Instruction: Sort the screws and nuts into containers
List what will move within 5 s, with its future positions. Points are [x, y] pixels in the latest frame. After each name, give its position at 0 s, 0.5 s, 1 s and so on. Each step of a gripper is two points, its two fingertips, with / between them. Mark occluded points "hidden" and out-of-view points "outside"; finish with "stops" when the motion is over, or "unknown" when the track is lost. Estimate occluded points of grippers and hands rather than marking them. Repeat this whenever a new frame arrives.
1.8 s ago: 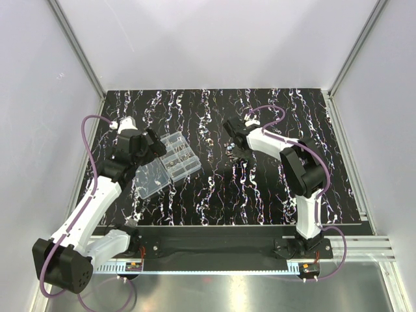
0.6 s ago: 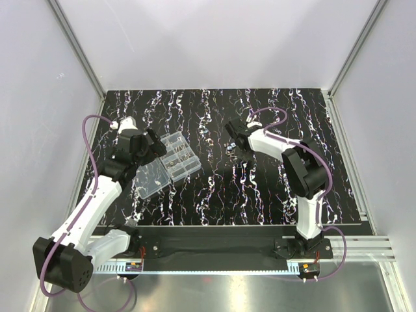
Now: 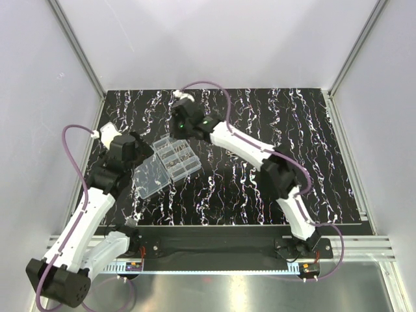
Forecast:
silver square nut: hidden [248, 146] [248, 146] [248, 146] [248, 146] [248, 146] [248, 146] hidden hidden hidden [218, 157]
robot's left gripper: [127, 160]/[147, 146] [126, 161]/[145, 147] [127, 160]/[147, 146] [136, 158]/[156, 146] [145, 148]/[166, 141] [145, 151]/[167, 145] [144, 150]/[166, 144] [142, 148]/[164, 142] [141, 148]/[163, 142] stops
robot's right gripper: [172, 136]/[172, 136] [167, 151]/[167, 151] [163, 151]/[171, 150] [206, 132]/[219, 132] [248, 148]/[261, 151] [245, 141]/[256, 143] [247, 144]/[256, 147] [247, 145]/[254, 147] [249, 145]/[252, 146] [240, 138]/[243, 139] [192, 144]/[192, 144]

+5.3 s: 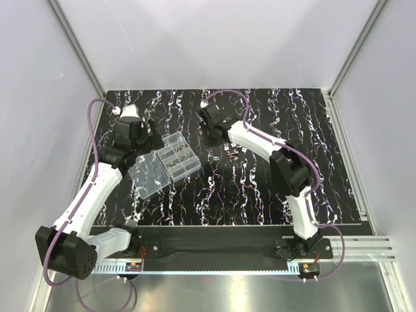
robot's right gripper: [205, 146]/[208, 146] [211, 153]/[216, 153] [212, 158]/[219, 157] [213, 157]/[218, 156] [212, 154]/[218, 154] [211, 154]/[220, 153] [211, 155]/[218, 155] [215, 155]/[218, 155] [213, 150]/[216, 150] [189, 141]/[192, 141] [181, 161]/[184, 160]

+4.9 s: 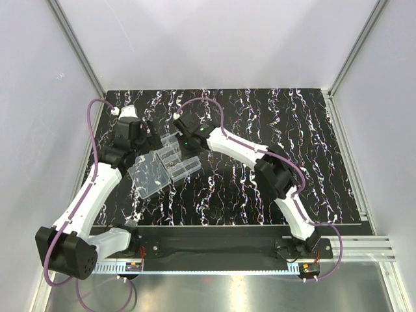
silver square nut: hidden hidden hidden [226, 148] [226, 148] [226, 149] [226, 150] hidden hidden [180, 171] [180, 172]
robot's right gripper: [184, 158]/[187, 157] [176, 166]/[179, 165] [173, 167]/[180, 164] [205, 150]/[213, 149] [222, 146]/[232, 145] [223, 148]/[231, 147] [225, 149]/[228, 149] [186, 150]/[189, 149] [178, 166]/[181, 165] [174, 168]/[184, 164] [200, 146]/[211, 144]

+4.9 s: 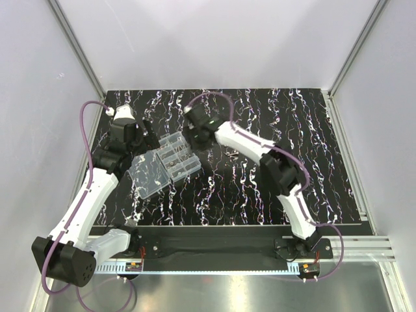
robot's right gripper: [190, 152]/[201, 150] [225, 140]/[234, 139] [224, 152]/[231, 152] [224, 151]/[230, 150] [226, 151]/[230, 151] [226, 153]/[231, 152] [228, 153]/[229, 152] [228, 154]/[231, 154] stops

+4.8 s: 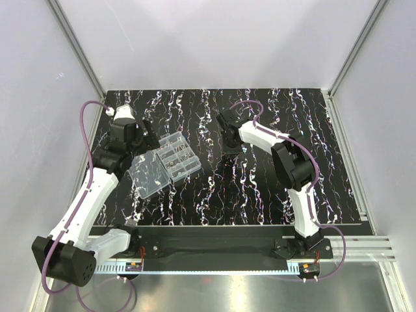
long copper-colored screw: [233, 155] [232, 154] [230, 148] [229, 147] [229, 147] [229, 147] [229, 147] [219, 147] [205, 154] [196, 159] [190, 157]
robot's right gripper: [228, 157]/[230, 157] [229, 156]/[232, 156] [223, 146]/[228, 146] [224, 149]/[230, 148] [224, 148]/[229, 147] [226, 147]/[227, 147] [227, 147]/[228, 147] [217, 146]/[218, 146] [190, 157]/[190, 157] [191, 161]/[192, 160] [191, 160]/[198, 158]

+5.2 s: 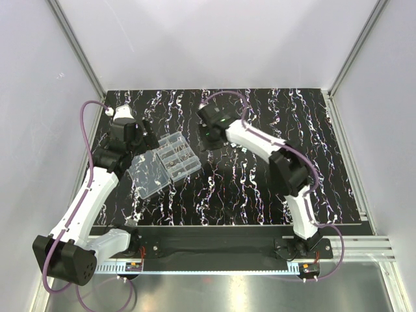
robot's right gripper: [203, 150]/[211, 149] [226, 148]/[234, 149] [226, 152]/[233, 154] [222, 151]/[229, 154] [222, 154]/[228, 157] [227, 156]/[227, 157] [226, 157]/[226, 157] [180, 152]/[180, 152] [170, 156]/[170, 156] [166, 153]/[166, 153] [161, 152]/[170, 148]

